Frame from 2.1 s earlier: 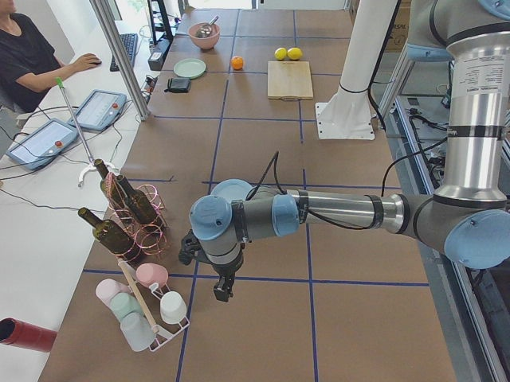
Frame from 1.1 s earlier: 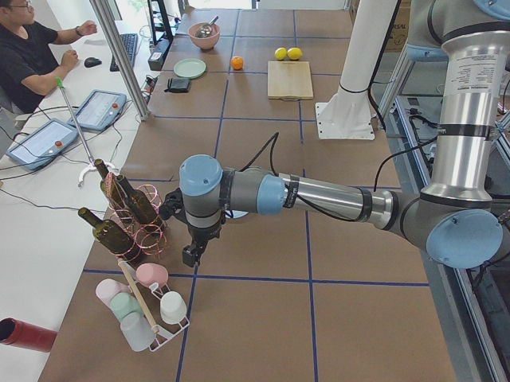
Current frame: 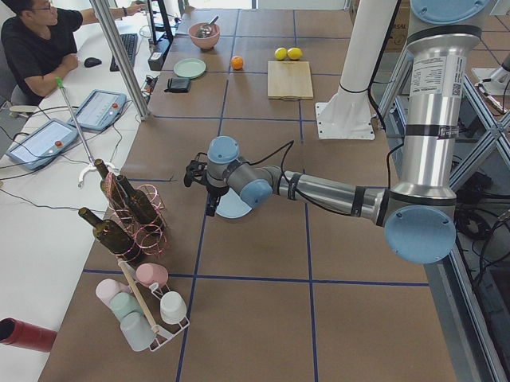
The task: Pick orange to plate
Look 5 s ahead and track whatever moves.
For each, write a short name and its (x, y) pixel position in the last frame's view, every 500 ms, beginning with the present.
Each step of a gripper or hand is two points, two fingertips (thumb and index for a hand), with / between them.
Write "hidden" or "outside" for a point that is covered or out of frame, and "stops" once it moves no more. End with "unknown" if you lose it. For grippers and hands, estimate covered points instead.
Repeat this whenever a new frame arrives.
light blue plate: (232, 199) (232, 199) (232, 199) (232, 199) (232, 195) (233, 191) (234, 175) (235, 139) (236, 107) (238, 111) (241, 114)
black handheld device: hidden (53, 37) (51, 37) (44, 27) hidden hidden hidden hidden (33, 9) (44, 24) (54, 39)
hand on the left: (73, 55)/(77, 61) (59, 38)/(66, 43) (54, 37)/(64, 42) (60, 47)/(73, 53) (65, 52)/(77, 58) (71, 57)/(80, 61) (74, 60)/(81, 64) (74, 60)/(81, 64) (73, 59)/(80, 63) (67, 57)/(74, 60) (61, 54)/(67, 58)
hand on the right: (141, 10)/(147, 6) (84, 32)/(89, 34) (60, 40)/(65, 46) (58, 33)/(63, 37) (55, 21)/(60, 25) (51, 10)/(56, 11) (47, 4)/(52, 3) (42, 7)/(44, 3) (38, 11)/(40, 4) (49, 21)/(53, 15) (60, 30)/(66, 26)
robot's left gripper: (211, 214)/(219, 193) (217, 219)/(222, 200) (222, 223)/(226, 205) (225, 224)/(228, 207) (226, 224)/(229, 209) (228, 215)/(228, 215) (227, 195)/(227, 194) (217, 142)/(217, 141) (241, 119)/(241, 119) (245, 126)/(245, 126) (245, 124)/(244, 119)
robot's right gripper: outside outside outside outside outside outside outside outside outside (249, 5)/(250, 1) (246, 19)/(248, 15)

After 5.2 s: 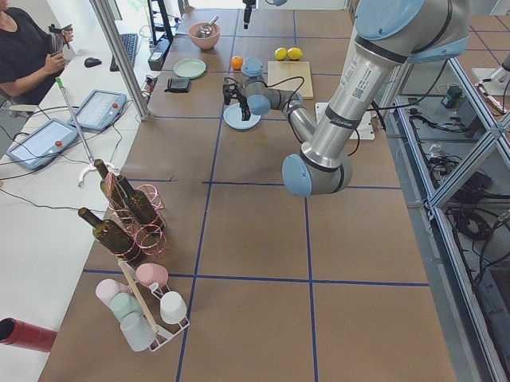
orange fruit: (237, 63) (237, 63) (237, 63) (237, 63) (237, 63) (237, 63) (237, 63) (233, 60) (227, 56) (228, 72) hidden
hand on the left: (58, 53)/(65, 56) (60, 50)/(66, 52) (61, 47)/(68, 48) (65, 46)/(72, 47) (72, 47)/(78, 50) (78, 49)/(84, 53) (80, 49)/(86, 54) (77, 49)/(83, 54) (72, 49)/(77, 53) outside outside
hand on the right: (65, 34)/(71, 30) (59, 37)/(69, 35) (53, 39)/(67, 40) (66, 37)/(81, 38) (101, 29)/(111, 28) (135, 20)/(142, 18) outside outside outside outside outside
robot's left gripper: (244, 121)/(242, 110) (236, 123)/(235, 107) (235, 124)/(233, 108) (235, 124)/(234, 108) (234, 124)/(233, 108) (234, 124)/(233, 108) (234, 124)/(233, 107) (233, 123)/(232, 107) (230, 123)/(229, 106) (226, 131)/(227, 114) (210, 144)/(216, 128)
robot's right gripper: (245, 29)/(247, 23) (244, 48)/(245, 42) (244, 60)/(245, 52) (242, 68)/(243, 59) (240, 68)/(241, 59) (238, 68)/(238, 59) (236, 68)/(237, 59) (233, 64)/(234, 57) (224, 59)/(227, 54) (226, 77)/(230, 72) (232, 102)/(235, 95)

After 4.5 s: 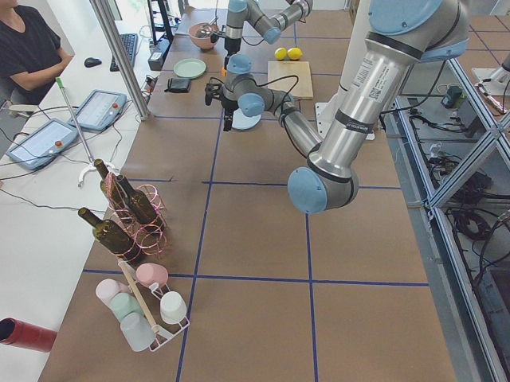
orange fruit: (228, 72) hidden hidden hidden (238, 107) stops
robot's left gripper: (226, 131)/(227, 114) (210, 144)/(216, 128) (208, 164)/(217, 148) (200, 177)/(209, 161) (193, 187)/(203, 171) (180, 225)/(196, 207) (183, 256)/(200, 233) (186, 272)/(204, 247) (193, 285)/(210, 259) (209, 285)/(223, 256) (212, 284)/(225, 255)
robot's right gripper: (226, 77)/(230, 72) (232, 102)/(235, 95) (239, 114)/(242, 106) (237, 112)/(241, 103) (233, 82)/(236, 73) (234, 37)/(233, 27) (241, 9)/(238, 2) outside outside stops

